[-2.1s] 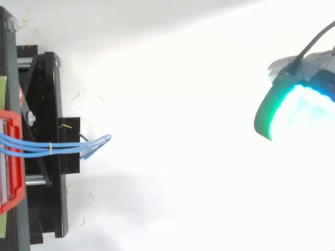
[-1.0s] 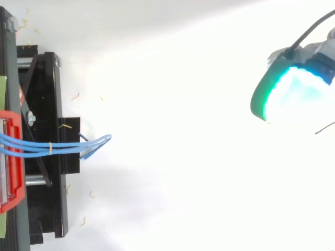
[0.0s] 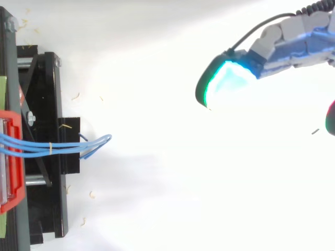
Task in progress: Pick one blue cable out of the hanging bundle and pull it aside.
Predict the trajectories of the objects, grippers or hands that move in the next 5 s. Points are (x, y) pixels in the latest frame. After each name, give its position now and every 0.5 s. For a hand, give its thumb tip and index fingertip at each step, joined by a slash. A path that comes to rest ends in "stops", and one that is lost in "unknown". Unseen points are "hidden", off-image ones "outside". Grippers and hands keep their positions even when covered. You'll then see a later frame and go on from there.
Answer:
robot hand with glowing fingertips: (326, 119)/(212, 106) (259, 96)/(181, 84) (202, 102)/(142, 89) (143, 112)/(100, 104) (117, 133)/(80, 125) (100, 156)/(65, 146) (80, 177)/(48, 167) (66, 184)/(35, 179) (64, 175)/(37, 173) (64, 162)/(40, 163) (64, 164)/(44, 167)

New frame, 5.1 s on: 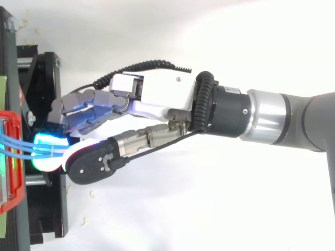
blue cable: (60, 146) (60, 146) (61, 147) (62, 148) (60, 151) (59, 154) (59, 156) (60, 155) (62, 153) (63, 149) (64, 148)
blue cable: (59, 151) (59, 151) (60, 152) (60, 153) (59, 156) (57, 159) (57, 161) (58, 159) (60, 158) (62, 157) (63, 156)
blue cable: (58, 154) (58, 155) (59, 156) (59, 157) (58, 160) (56, 163) (56, 165) (57, 165) (58, 165) (60, 164) (61, 163)
robot hand with glowing fingertips: (64, 165)/(44, 168) (65, 169)/(50, 171) (65, 173)/(55, 174) (64, 177)/(58, 178) (56, 183)/(54, 182) (49, 189)/(50, 186) (46, 193)/(48, 188) (48, 193)/(50, 188) (50, 193)/(51, 188) (48, 192)/(55, 184) (62, 208)/(59, 182)

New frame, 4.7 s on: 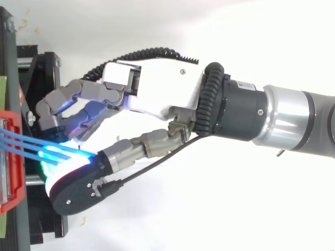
blue cable: (64, 148) (64, 147) (65, 144) (66, 140) (67, 137) (67, 137) (66, 136) (66, 127) (68, 122) stops
blue cable: (63, 156) (63, 155) (64, 152) (65, 149) (65, 147) (65, 145) (65, 143) (65, 135) (67, 131) stops
blue cable: (61, 164) (61, 162) (62, 160) (62, 158) (63, 156) (63, 154) (64, 152) (64, 145) (65, 141) (63, 148) (47, 165)
robot hand with glowing fingertips: (49, 195)/(57, 183) (71, 218)/(61, 181) (63, 206)/(61, 178) (56, 195)/(61, 174) (50, 184)/(62, 171) (48, 176)/(63, 170) (43, 169)/(62, 168) (51, 172)/(65, 158) (51, 152)/(73, 152) (51, 161)/(70, 153) (61, 178)/(69, 154)

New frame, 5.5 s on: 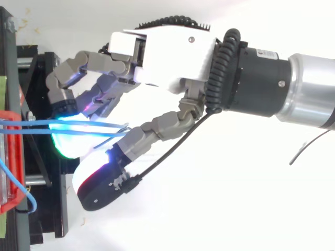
blue cable: (67, 123) (71, 120) (72, 119) (72, 118) (72, 116) (74, 116) (75, 117) stops
blue cable: (66, 133) (71, 130) (72, 130) (72, 129) (72, 126) (73, 127) (75, 128) (75, 128) stops
blue cable: (22, 189) (28, 183) stops
robot hand with glowing fingertips: (77, 195)/(71, 155) (50, 164)/(64, 152) (50, 163)/(66, 150) (65, 165)/(77, 149) (62, 145)/(80, 147) (65, 151)/(81, 148) (72, 164)/(81, 149) (70, 160)/(82, 149) (68, 156)/(82, 149) (67, 155)/(83, 149) (74, 165)/(85, 149)

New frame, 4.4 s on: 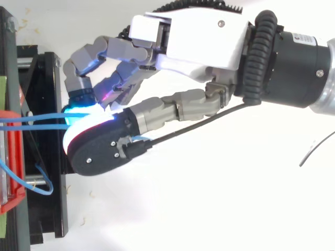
blue cable: (76, 129) (75, 130) (75, 132) (75, 131) (75, 130) (75, 130) (74, 133) (73, 138) (72, 143) (63, 145) (61, 141)
robot hand with glowing fingertips: (66, 153)/(83, 149) (73, 163)/(84, 149) (79, 173)/(86, 149) (73, 164)/(86, 149) (68, 156)/(87, 148) (73, 164)/(89, 148) (77, 171)/(90, 149) (77, 170)/(91, 149) (76, 169)/(91, 149) (76, 168)/(88, 150) (61, 139)/(83, 148)

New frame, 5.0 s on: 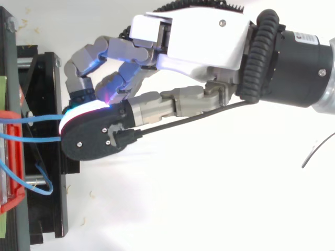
blue cable: (75, 117) (75, 116) (75, 116) (75, 117) (75, 122) (75, 118) (75, 118) (73, 119) (72, 122) (72, 127) (71, 131)
blue cable: (61, 141) (59, 144) (59, 143) (59, 143) (59, 143) (59, 143) (59, 143) (56, 147) stops
robot hand with glowing fingertips: (61, 139)/(83, 148) (57, 141)/(82, 147) (61, 143)/(84, 145) (55, 130)/(84, 147) (62, 148)/(83, 149) (69, 161)/(83, 150) (60, 148)/(79, 149) (56, 134)/(75, 146) (54, 133)/(71, 144) (56, 145)/(70, 145) (60, 151)/(74, 151)

